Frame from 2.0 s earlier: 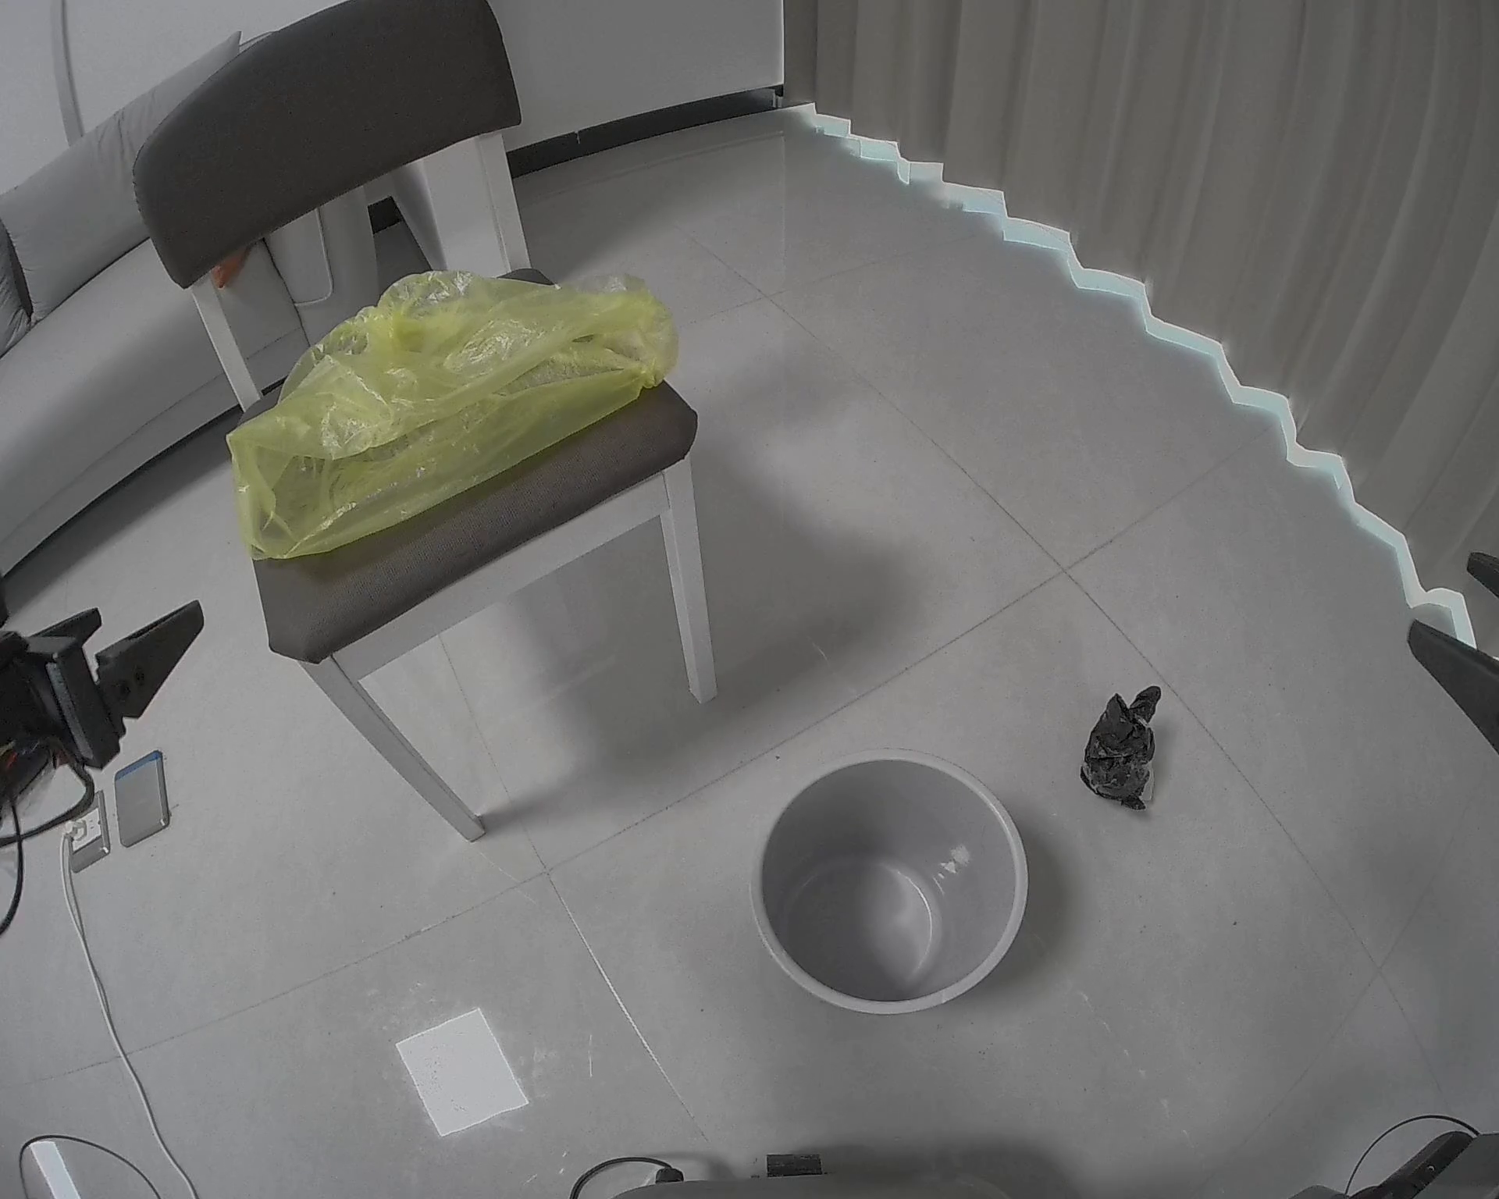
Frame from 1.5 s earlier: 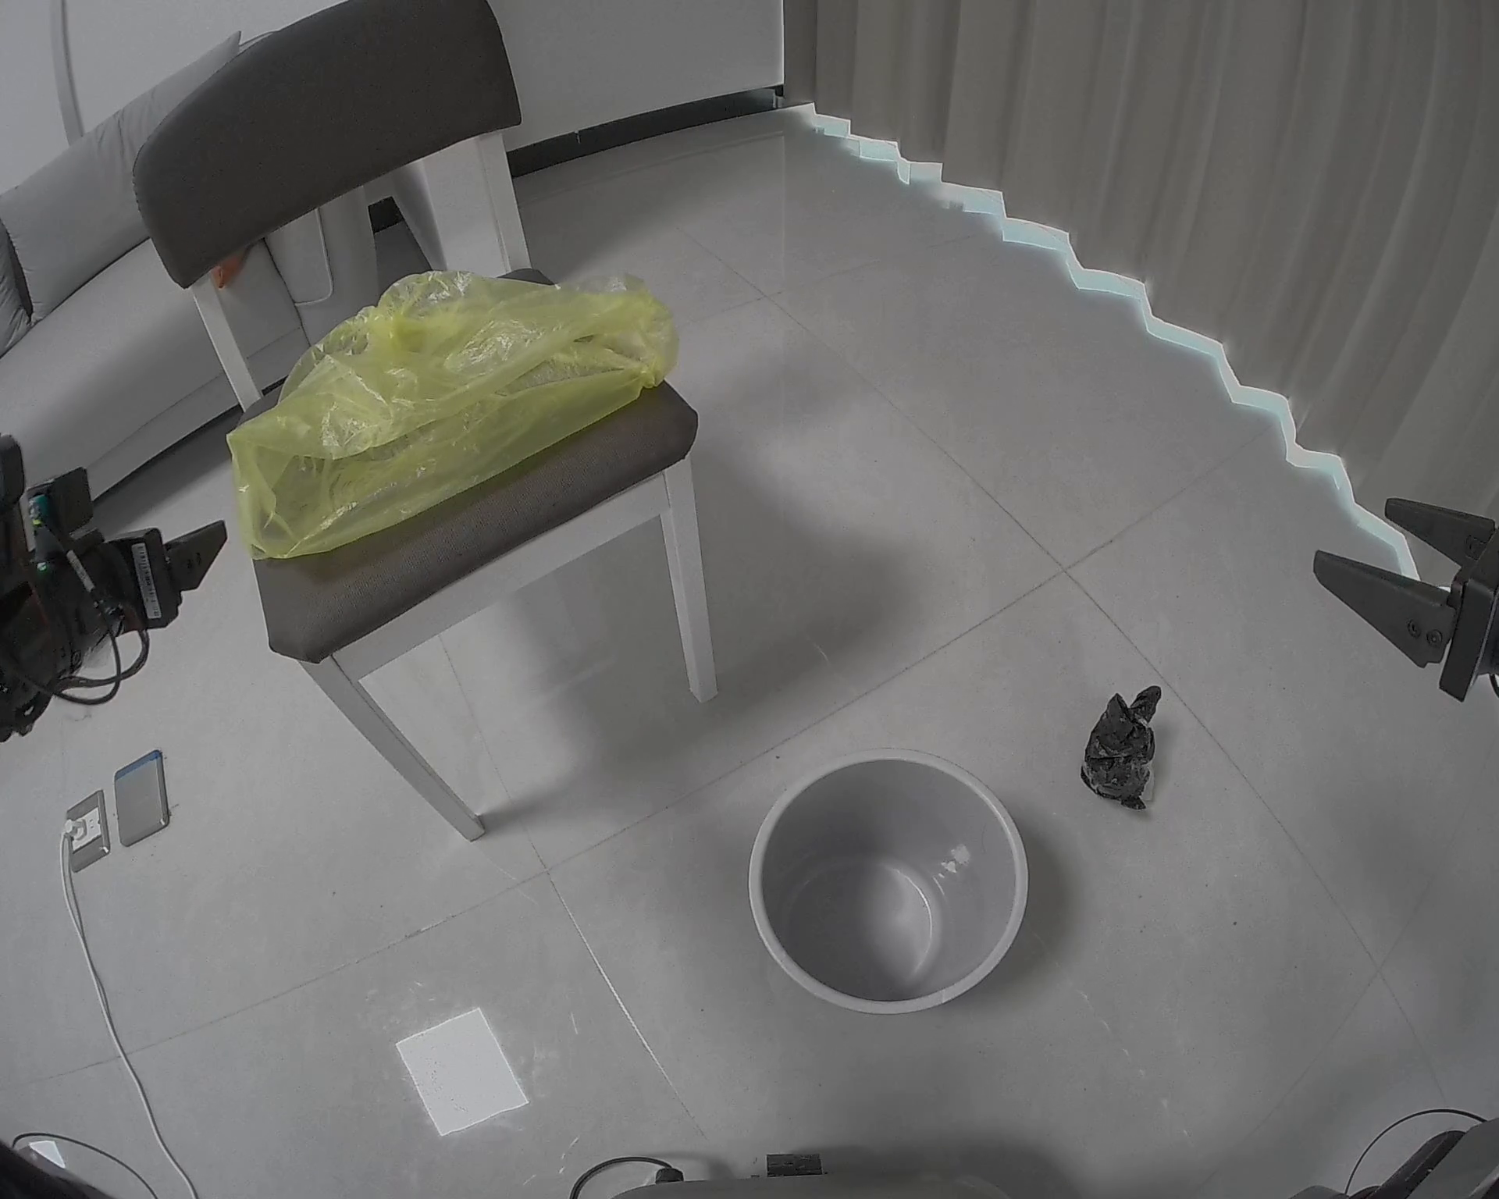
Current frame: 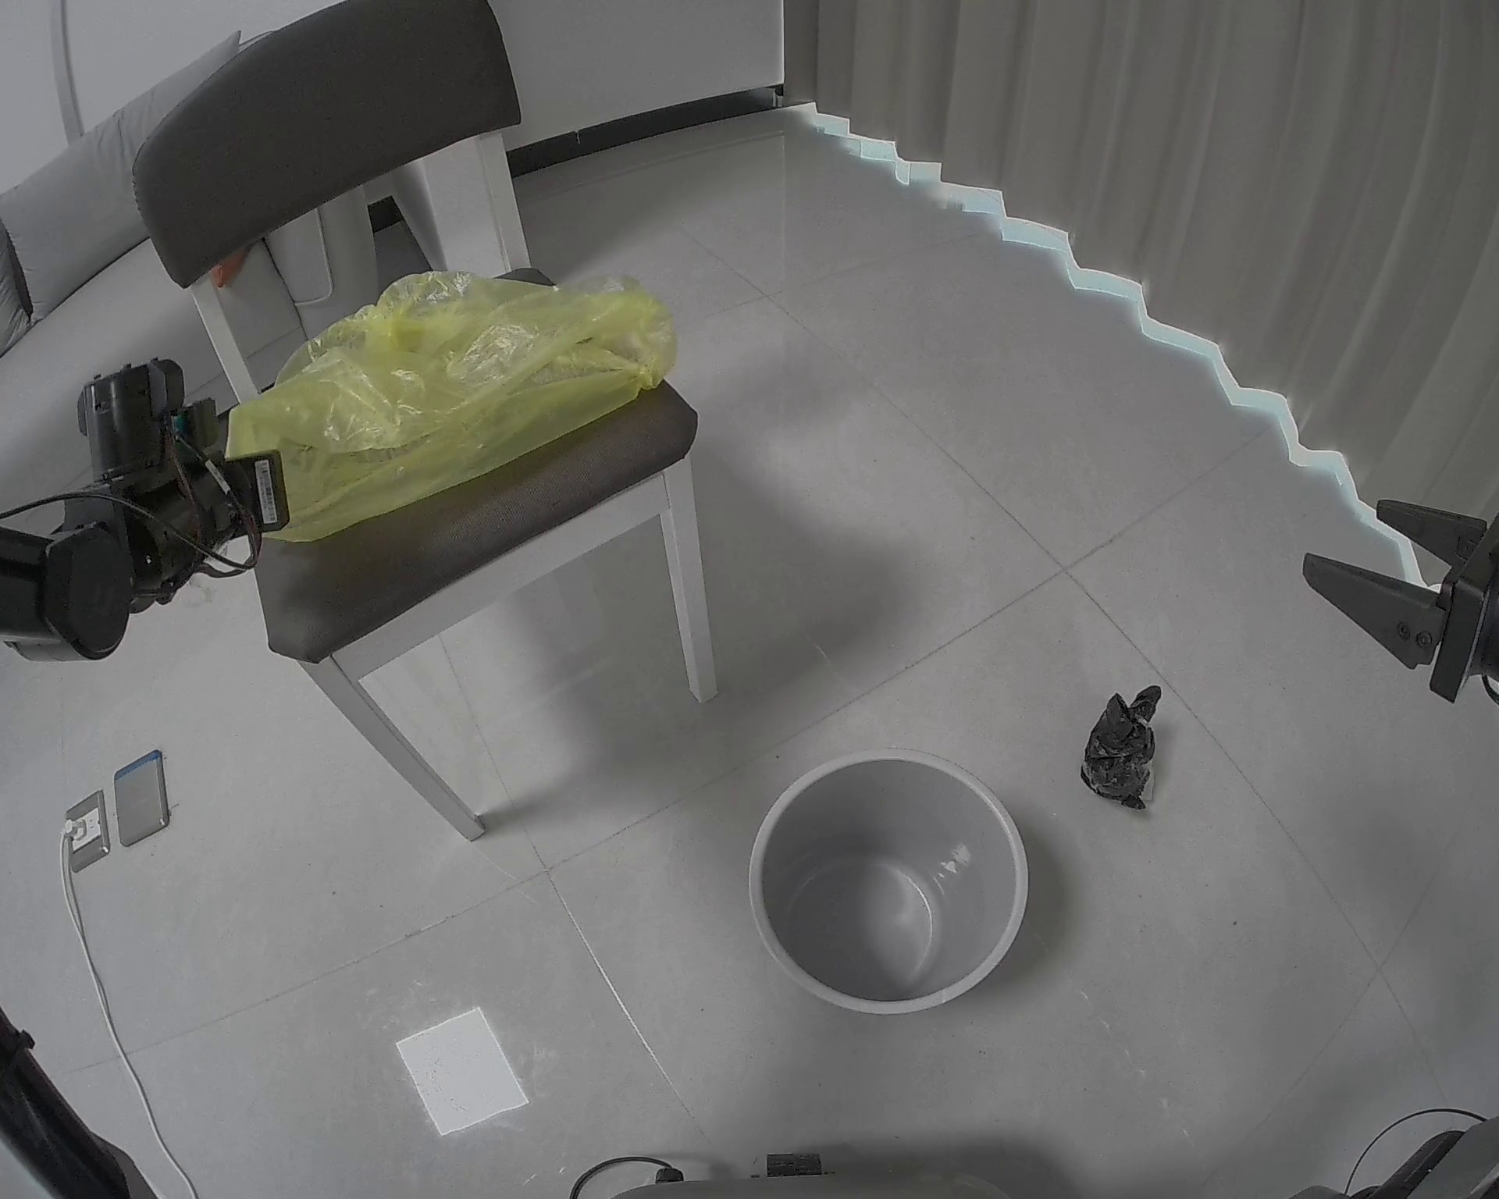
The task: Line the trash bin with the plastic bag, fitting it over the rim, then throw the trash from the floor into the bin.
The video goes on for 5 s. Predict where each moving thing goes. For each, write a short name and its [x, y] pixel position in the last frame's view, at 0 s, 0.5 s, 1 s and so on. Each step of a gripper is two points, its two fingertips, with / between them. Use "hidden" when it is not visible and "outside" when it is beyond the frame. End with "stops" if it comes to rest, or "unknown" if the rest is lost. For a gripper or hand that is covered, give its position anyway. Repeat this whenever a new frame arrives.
yellow plastic bag: [447, 398] [465, 485] [483, 571] [557, 770] [588, 646] [602, 653] [620, 663] [661, 638] [747, 631] [850, 719] [915, 776]
robot's left gripper: [264, 476]/[269, 475] [358, 400]/[364, 402] [364, 559]/[365, 569] [360, 588]/[358, 603] [367, 596]/[365, 614] [409, 527]/[408, 543] [433, 508]/[432, 523] [456, 448]/[457, 462] [524, 465]/[532, 470] [611, 721]/[620, 724] [750, 733]/[758, 733]
robot's right gripper: [1312, 558]/[1381, 510] [1302, 556]/[1370, 504] [1248, 476]/[1317, 438] [1052, 467]/[1141, 438] [941, 483]/[1041, 452] [924, 604]/[1022, 559] [959, 693]/[1006, 665] [1011, 699]/[1016, 696] [1085, 639]/[1090, 637] [1130, 715]/[1134, 713] [1127, 753]/[1132, 751]

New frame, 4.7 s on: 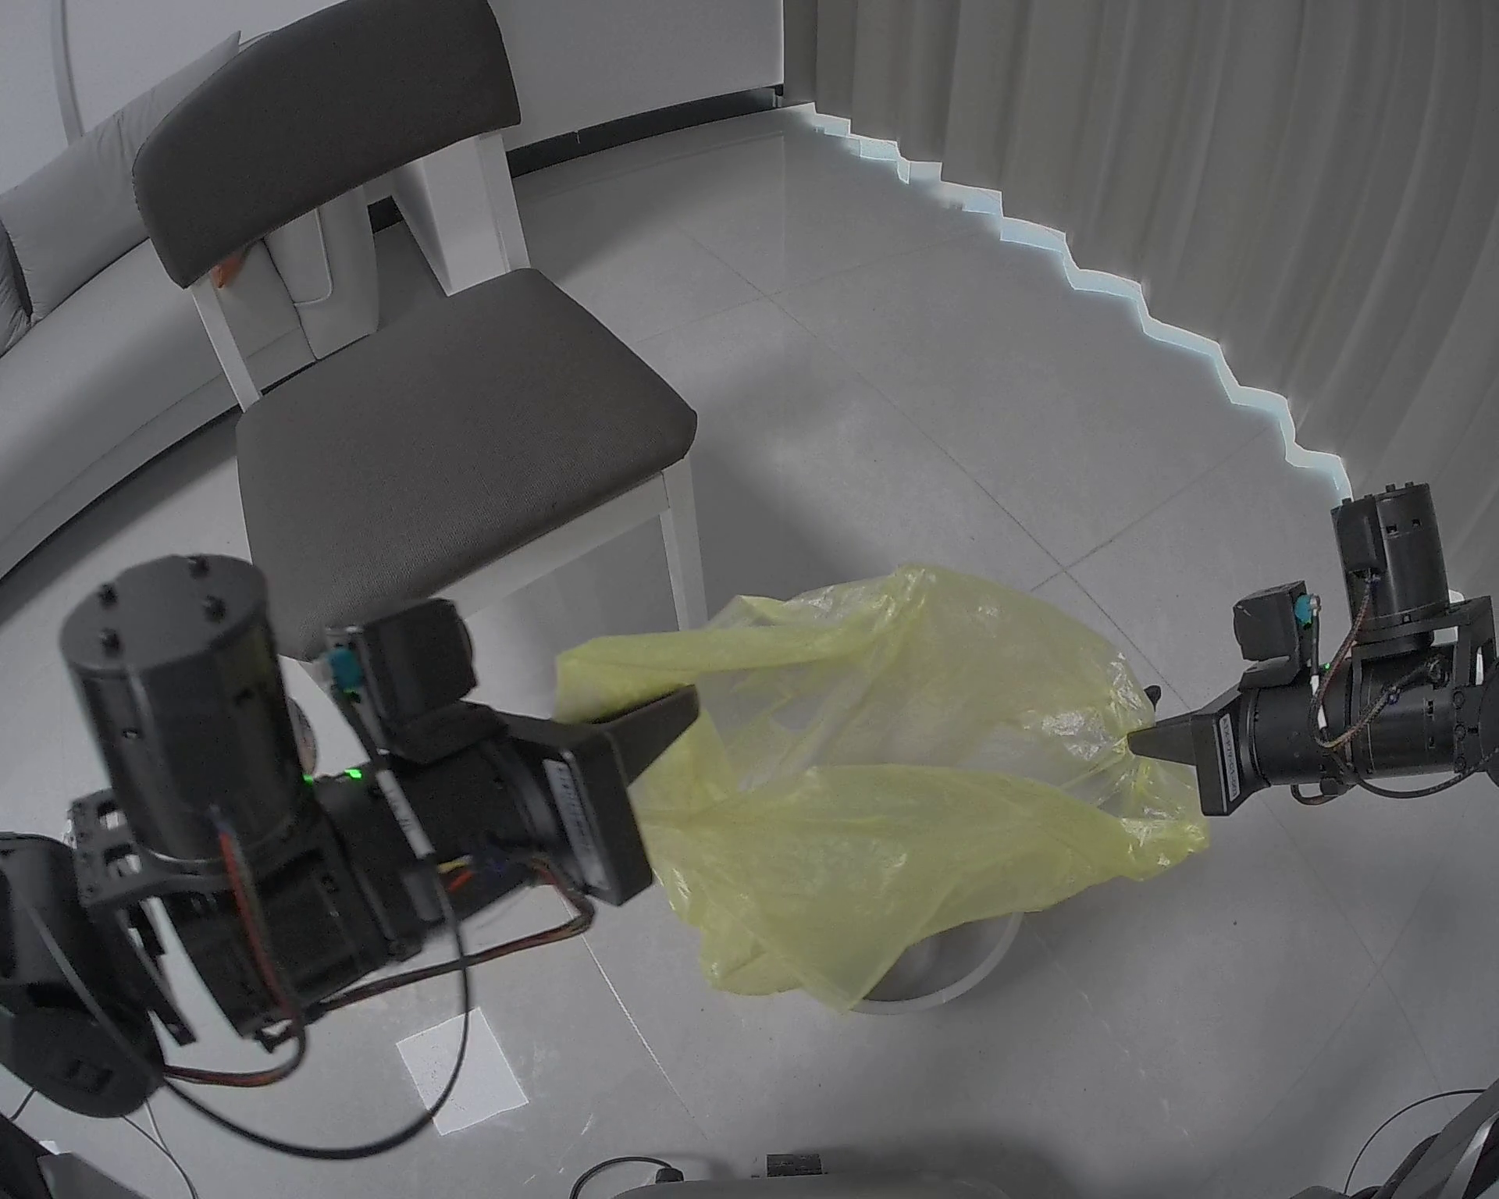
yellow plastic bag: [890, 773] [925, 787] [931, 836] [912, 886] [897, 910] [901, 923] [890, 913] [892, 902] [890, 890] [893, 883] [896, 878]
robot's left gripper: [685, 707]/[694, 708] [778, 769]/[785, 769] [801, 859]/[807, 860] [752, 919]/[759, 920] [741, 944]/[747, 945] [727, 942]/[733, 943] [722, 918]/[728, 919] [715, 900]/[731, 903] [672, 893]/[780, 911] [670, 883]/[778, 902] [668, 851]/[776, 866]
robot's right gripper: [1134, 738]/[1138, 735] [1118, 750]/[1123, 747] [1103, 798]/[1107, 796] [1079, 862]/[1083, 860] [1087, 908]/[1091, 905] [1114, 917]/[1118, 914] [1077, 912]/[1081, 909] [1041, 888]/[1129, 843] [940, 806]/[1029, 759] [923, 819]/[976, 788] [965, 761]/[969, 759]

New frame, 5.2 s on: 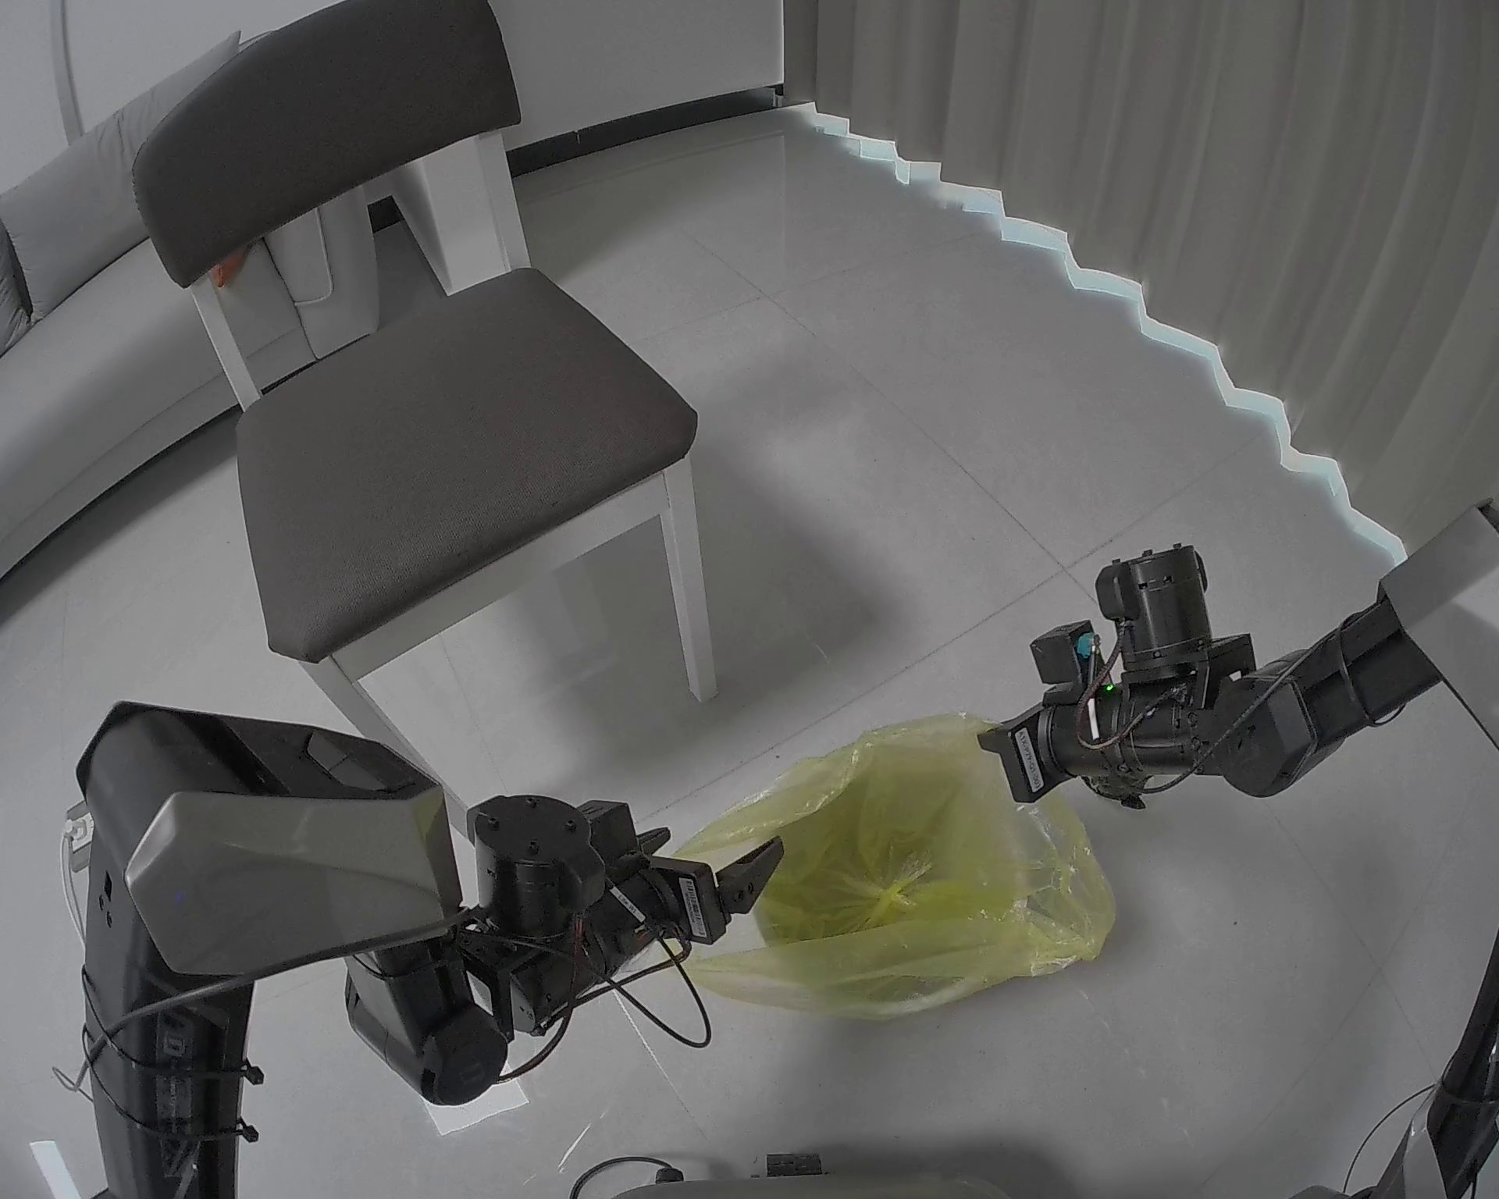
robot's left gripper: [670, 838]/[778, 851] [679, 818]/[782, 826] [681, 844]/[781, 852] [665, 810]/[766, 815] [660, 804]/[758, 807] [646, 825]/[741, 827] [643, 834]/[741, 838] [620, 830]/[720, 835] [607, 825]/[707, 829] [615, 830]/[716, 835] [634, 843]/[736, 853]
robot's right gripper: [982, 737]/[986, 734] [991, 712]/[996, 710] [978, 768]/[983, 765] [981, 713]/[985, 711] [980, 709]/[985, 707] [967, 768]/[985, 759] [961, 797]/[1045, 749] [878, 914]/[963, 845] [878, 926]/[943, 874] [907, 968]/[911, 964] [880, 1021]/[883, 1017]

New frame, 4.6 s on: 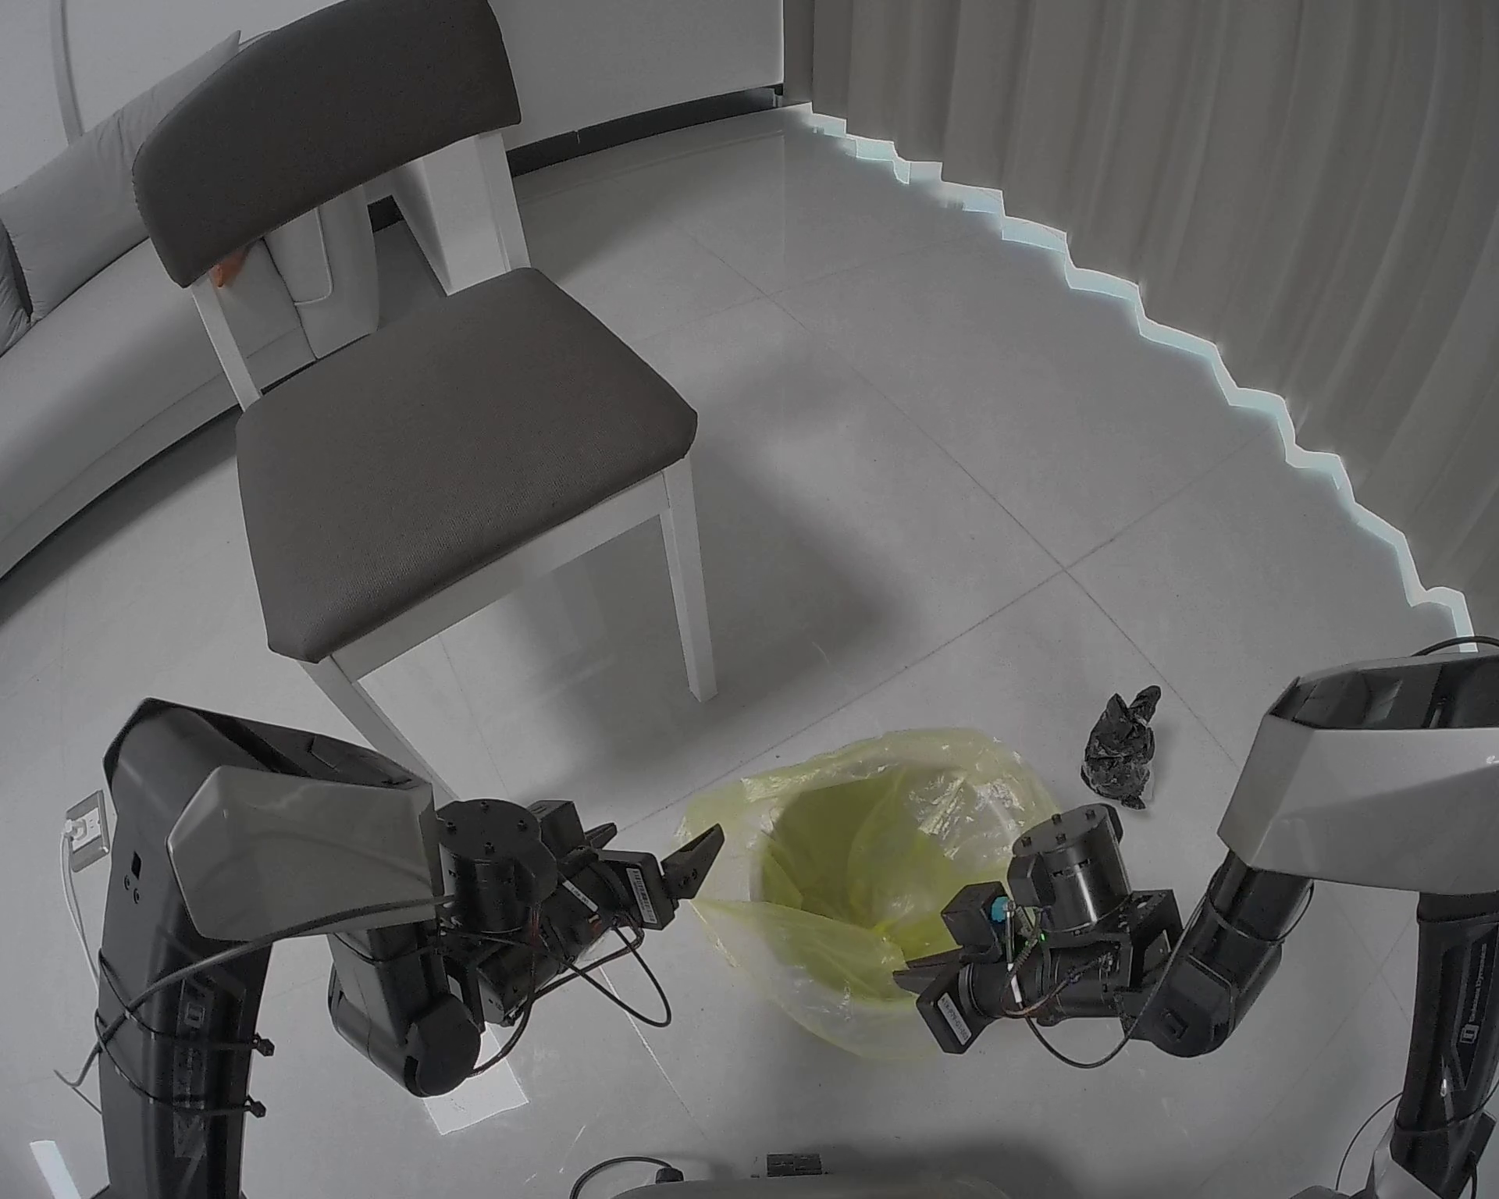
robot's left gripper: [617, 832]/[718, 838] [636, 846]/[738, 855] [651, 841]/[752, 853] [641, 840]/[740, 853] [641, 841]/[739, 854] [642, 842]/[740, 854] [688, 850]/[693, 851] [696, 876]/[701, 877] [695, 857]/[700, 858] [681, 856]/[685, 857] [685, 842]/[690, 844]
robot's right gripper: [899, 974]/[903, 970] [878, 1027]/[882, 1023] [852, 1059]/[887, 1020] [860, 1091]/[936, 1002] [985, 975]/[1073, 912] [1032, 932]/[1116, 889] [1074, 913]/[1077, 912] [1059, 937]/[1063, 936] [1045, 916]/[1049, 914] [1038, 908]/[1042, 906] [1034, 922]/[1097, 880]

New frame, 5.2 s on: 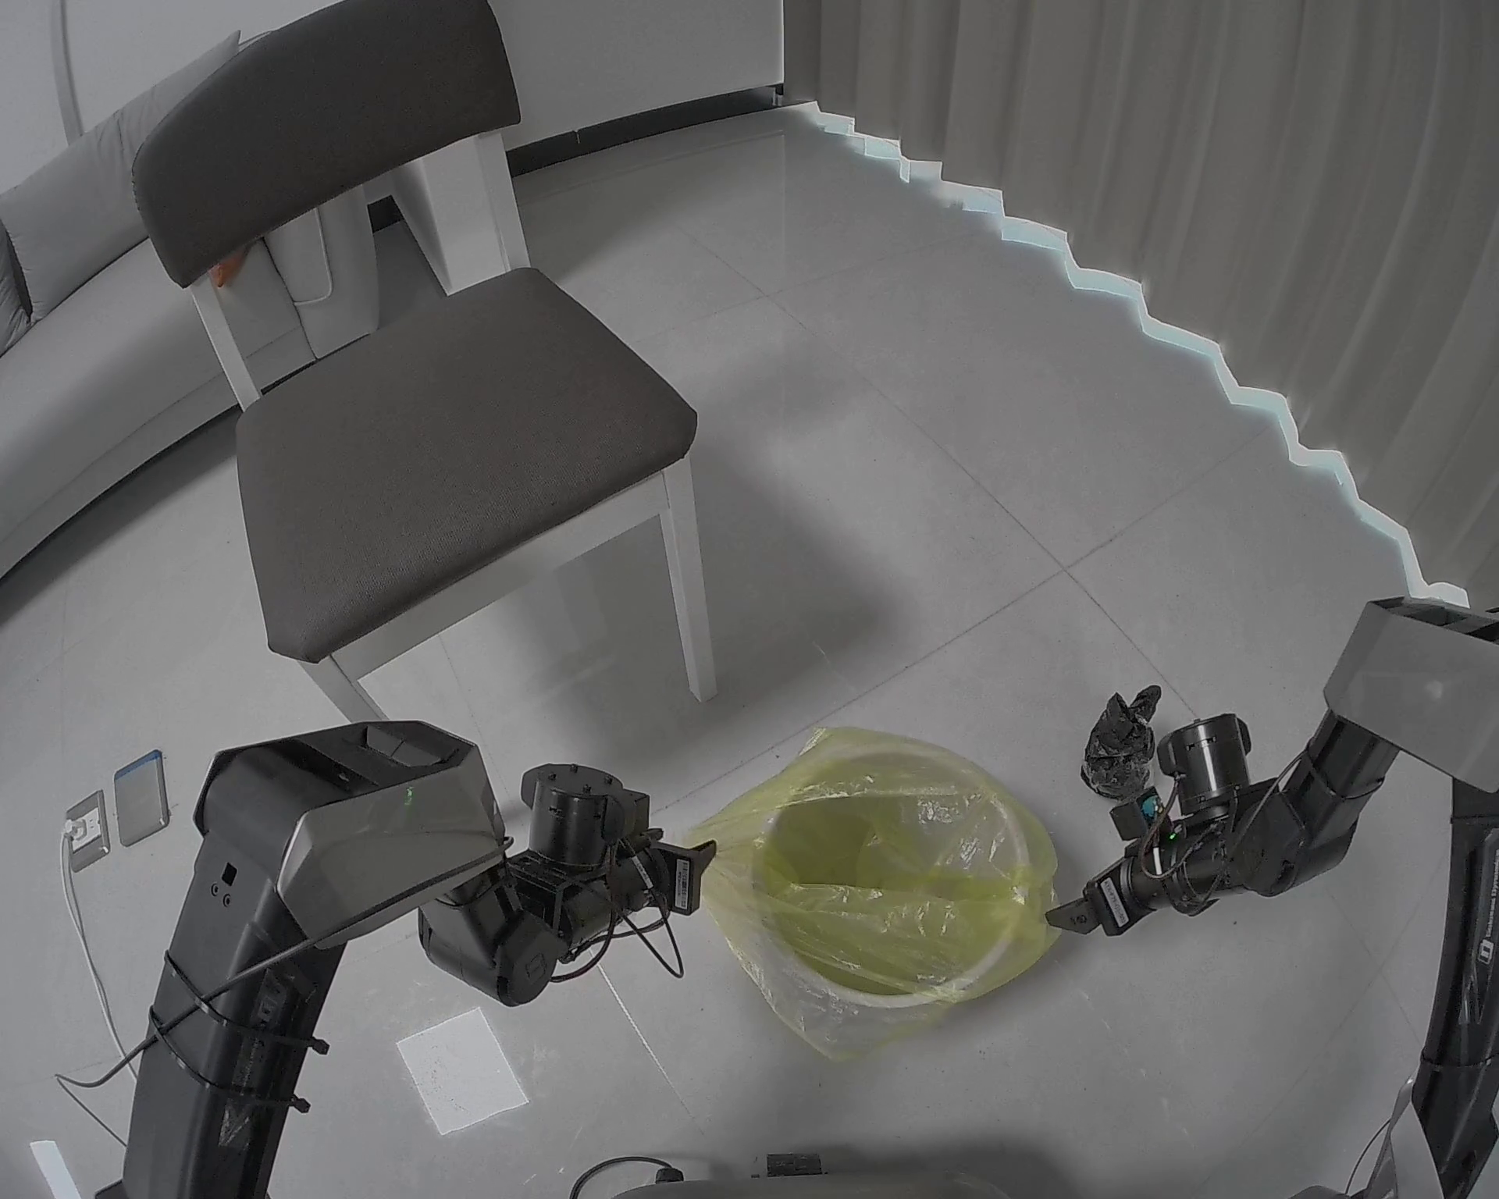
robot's left gripper: [665, 838]/[711, 850] [628, 835]/[723, 860] [607, 828]/[703, 853] [603, 829]/[699, 854] [608, 836]/[705, 862] [619, 841]/[715, 869] [618, 841]/[714, 868] [616, 835]/[713, 863] [603, 813]/[703, 839] stops
robot's right gripper: [1050, 914]/[1125, 863] [969, 884]/[1052, 823] [877, 910]/[961, 846] [903, 925]/[917, 913] [870, 1007]/[873, 1003] [861, 1031]/[864, 1028] [850, 1092]/[924, 1007] [887, 894]/[977, 818] [950, 763]/[1035, 706] [988, 779]/[1032, 751] [1008, 765]/[1011, 762]

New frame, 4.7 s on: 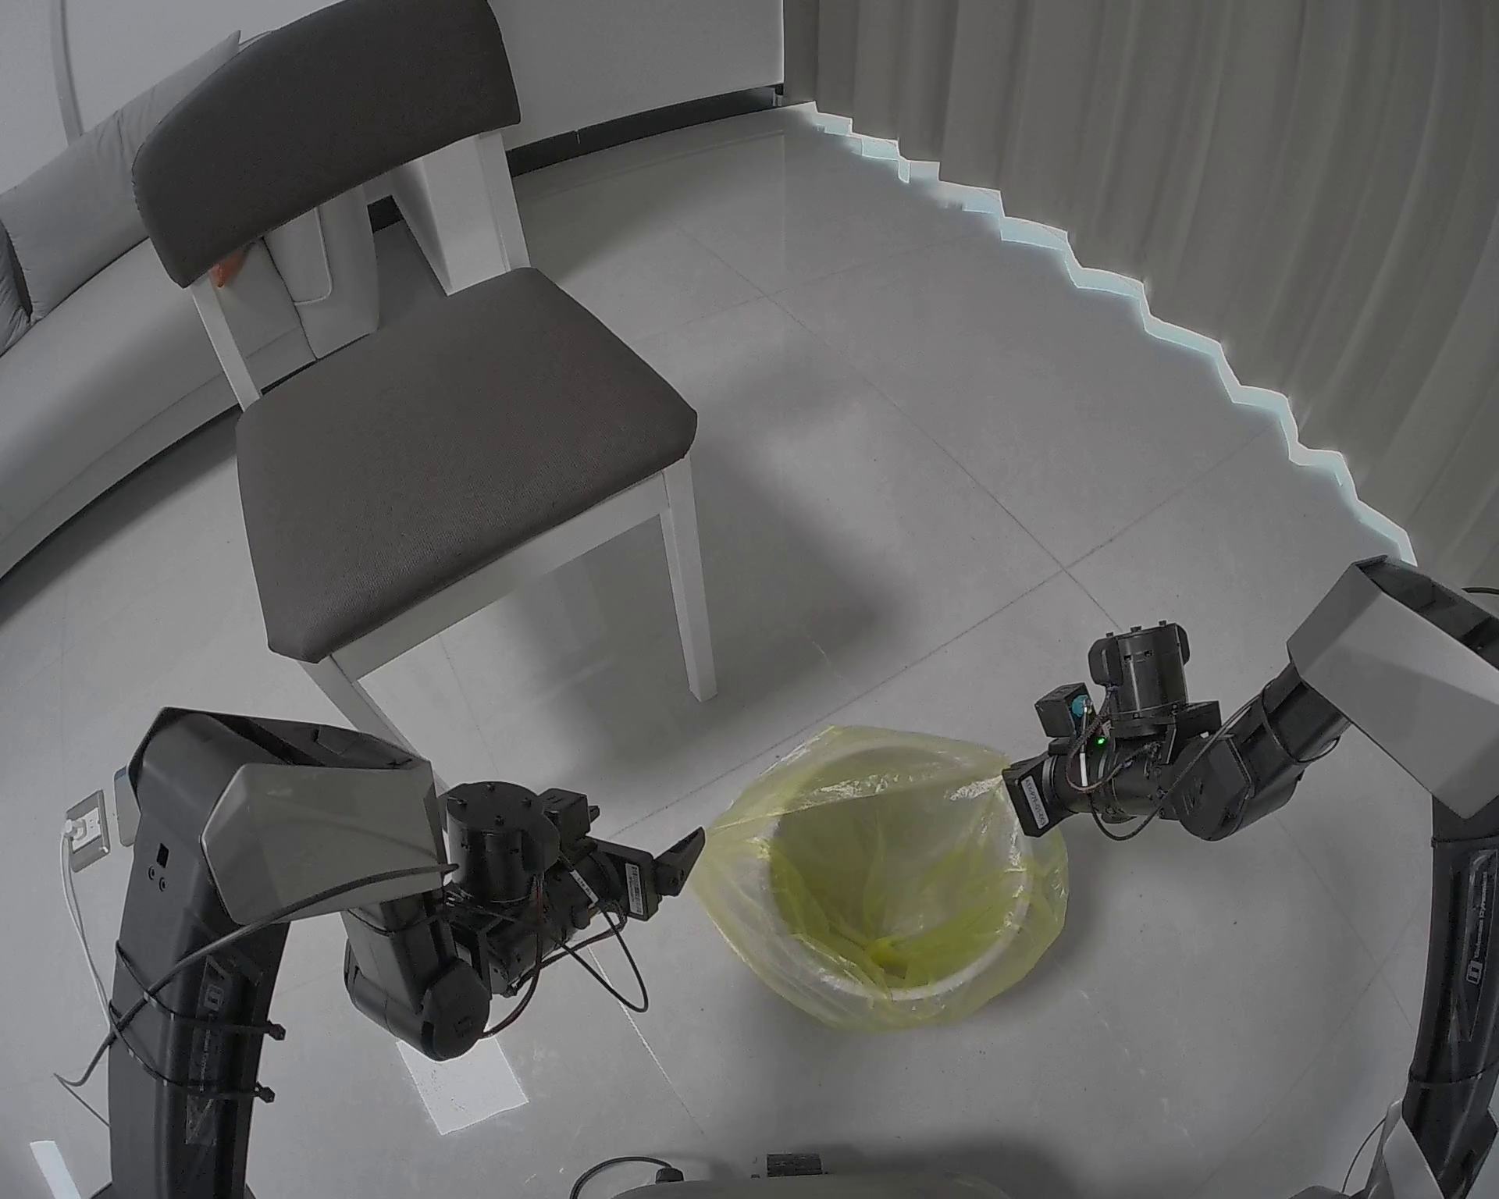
robot's left gripper: [601, 815]/[700, 840] [600, 815]/[698, 839] [606, 807]/[704, 831] [683, 780]/[784, 812] [748, 761]/[847, 807] [763, 749]/[857, 799] [805, 752]/[810, 755] [792, 738]/[797, 740] [808, 738]/[813, 739] [772, 728]/[852, 752] [738, 710]/[840, 739]
robot's right gripper: [1007, 773]/[1010, 770] [998, 762]/[1001, 759] [975, 784]/[1011, 763] [974, 768]/[1054, 721] [1003, 751]/[1085, 704] [1025, 747]/[1107, 700] [1031, 751]/[1113, 705] [1034, 752]/[1116, 706] [1070, 737]/[1150, 697] [1094, 725]/[1173, 691] [1105, 715]/[1179, 689]

